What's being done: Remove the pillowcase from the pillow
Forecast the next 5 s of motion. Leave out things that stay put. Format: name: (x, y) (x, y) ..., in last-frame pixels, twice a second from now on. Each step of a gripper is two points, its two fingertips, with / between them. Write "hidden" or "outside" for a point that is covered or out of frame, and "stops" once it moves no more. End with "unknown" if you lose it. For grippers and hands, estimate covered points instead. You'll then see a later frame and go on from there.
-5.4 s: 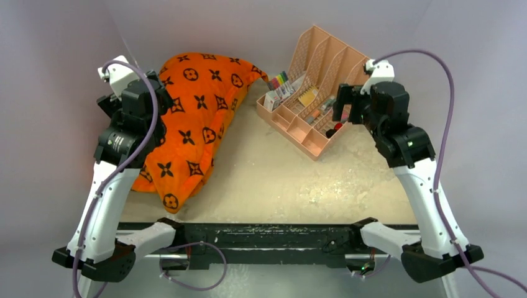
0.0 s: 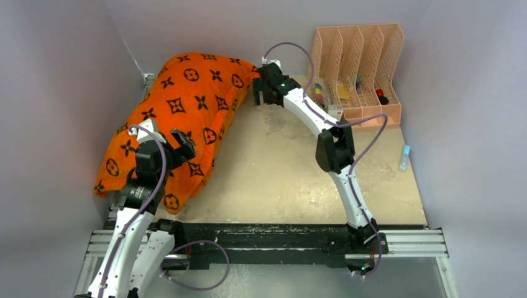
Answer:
orange patterned pillowcase: (177, 126) (177, 126) (177, 126) (177, 126) (183, 129) (233, 154) (233, 158) (230, 158) (236, 163) (240, 164) (226, 148)
peach desk organizer: (357, 77) (364, 77) stops
robot's left gripper: (168, 154)/(192, 143) (169, 154)/(192, 143) (171, 150)/(194, 140) (193, 131)/(220, 129) (221, 148)/(223, 148) (283, 187)/(291, 194) (235, 132)/(264, 138) (156, 125)/(182, 114) (178, 140)/(197, 128) (215, 138)/(230, 134) (216, 120)/(218, 120)
robot's right gripper: (261, 101)/(282, 99) (301, 99)/(321, 97) (293, 101)/(313, 98) (262, 114)/(282, 114) (297, 130)/(319, 135) (326, 124)/(348, 134) (297, 135)/(316, 140) (257, 151)/(279, 148) (274, 163)/(284, 164) (272, 167)/(285, 169) (281, 161)/(299, 162)

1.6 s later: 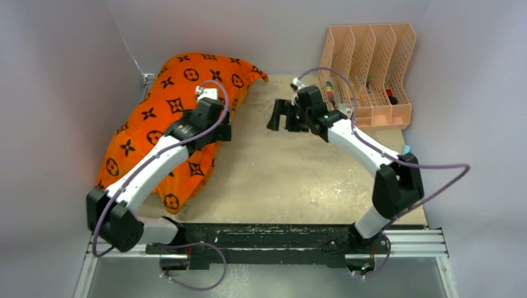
orange patterned pillowcase: (177, 126) (184, 129) (241, 159) (231, 158) (231, 159) (237, 163) (241, 164) (222, 145) (244, 143) (254, 157) (260, 181)
robot's left gripper: (197, 133)/(224, 132) (231, 151)/(232, 151) (279, 184)/(295, 195) (206, 117)/(237, 116) (156, 133)/(180, 121) (181, 136)/(199, 125) (222, 139)/(229, 137) (214, 108)/(216, 108) (243, 130)/(245, 131) (262, 153)/(280, 162) (202, 145)/(225, 143)
robot's right gripper: (268, 125)/(289, 127) (302, 129)/(324, 136) (323, 125)/(346, 135) (291, 137)/(310, 141) (255, 154)/(277, 150) (275, 164)/(284, 165) (272, 167)/(287, 169) (283, 160)/(301, 161) (295, 155)/(315, 159) (307, 143)/(329, 149) (309, 178)/(331, 183)

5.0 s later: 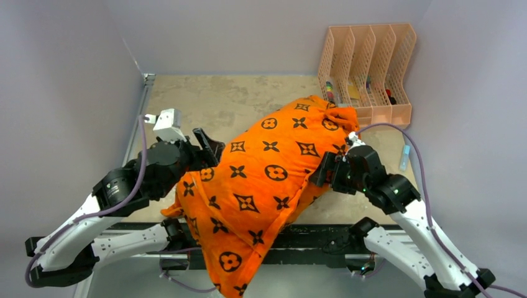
orange patterned pillowcase: (260, 183) (260, 183) (243, 168) (236, 163) (236, 163) (237, 164) (247, 147) (251, 140) (251, 140) (253, 139) (260, 135)
robot's left gripper: (201, 146)/(225, 144) (199, 166)/(222, 159) (180, 132)/(205, 119) (185, 159)/(207, 146) (165, 168)/(183, 150) (184, 179)/(185, 178) (202, 135)/(203, 135) (213, 122)/(214, 121) (210, 128)/(211, 127) (208, 132)/(214, 128) (220, 146)/(235, 138)
robot's right gripper: (309, 179)/(330, 184) (296, 190)/(316, 194) (272, 162)/(291, 170) (266, 158)/(282, 158) (266, 142)/(284, 134) (224, 203)/(230, 183) (249, 163)/(252, 160) (243, 153)/(260, 139) (224, 156)/(240, 139) (237, 132)/(238, 132) (247, 125)/(247, 125)

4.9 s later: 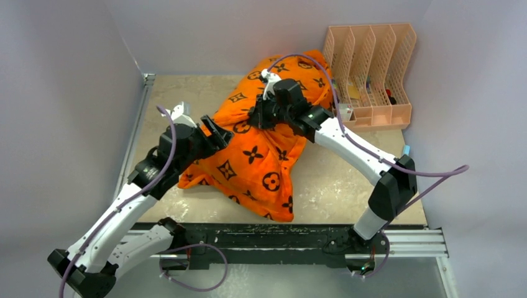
robot's left gripper: (216, 141)/(232, 133) (234, 152)/(234, 152) (223, 168)/(224, 167) (212, 167)/(222, 161) (229, 139)/(242, 130) (238, 150)/(242, 148) (221, 178)/(222, 177) (223, 181)/(224, 180) (218, 178)/(219, 177) stops
robot's right gripper: (249, 121)/(249, 121) (249, 133)/(251, 132) (260, 120)/(260, 120) (265, 124)/(265, 124) (265, 127)/(265, 127) (268, 126)/(268, 126) (279, 114)/(279, 114) (280, 124)/(282, 123) (235, 119)/(252, 105) (217, 141)/(226, 130) (268, 102)/(268, 102)

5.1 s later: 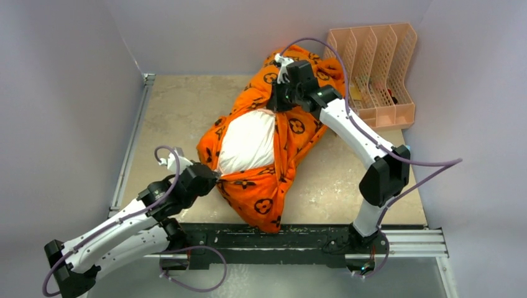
robot's left gripper: (216, 176)/(217, 175) (213, 173)/(214, 172) (213, 172)/(214, 172) (212, 175)/(213, 174) (212, 174)/(213, 173) (214, 173)/(215, 172) (217, 175)/(218, 174) (224, 176)/(230, 170) (206, 152)/(225, 140) (213, 162)/(214, 161) (211, 171)/(212, 170)
robot's right gripper: (270, 106)/(270, 106) (266, 121)/(284, 112) (284, 149)/(285, 149) (279, 135)/(290, 131) (227, 140)/(240, 128) (234, 160)/(251, 144) (243, 139)/(243, 139) (254, 134)/(254, 134) (263, 142)/(263, 142) (261, 143)/(261, 143) (254, 138)/(254, 138)

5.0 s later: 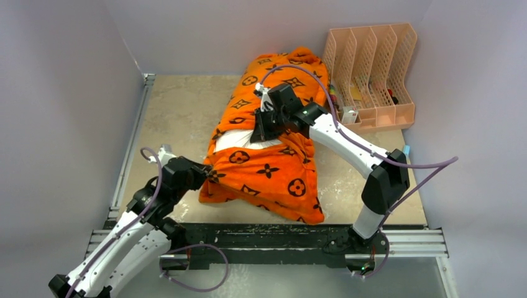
orange patterned pillowcase: (270, 138) (270, 138) (270, 137) (271, 138) (273, 138) (274, 137) (276, 133) (278, 131) stops
white pillow: (268, 138) (268, 139) (268, 139) (269, 140) (270, 140) (271, 137) (273, 133) (276, 129) (278, 126) stops
robot's left gripper: (211, 171)/(212, 170) (216, 178)/(217, 177) (213, 179)/(215, 178) (199, 165)/(214, 155) (218, 162)/(231, 154) (216, 188)/(217, 187) (213, 174)/(227, 165) (213, 162)/(228, 158) (220, 156)/(235, 156) (229, 160)/(230, 160) (225, 182)/(226, 181)
robot's right gripper: (254, 138)/(254, 138) (245, 139)/(257, 132) (231, 156)/(248, 143) (245, 146)/(245, 146) (248, 145)/(249, 145) (254, 126)/(254, 126) (254, 128)/(254, 128) (257, 115)/(258, 115) (261, 110)/(261, 110) (264, 93)/(264, 93) (261, 98)/(261, 98)

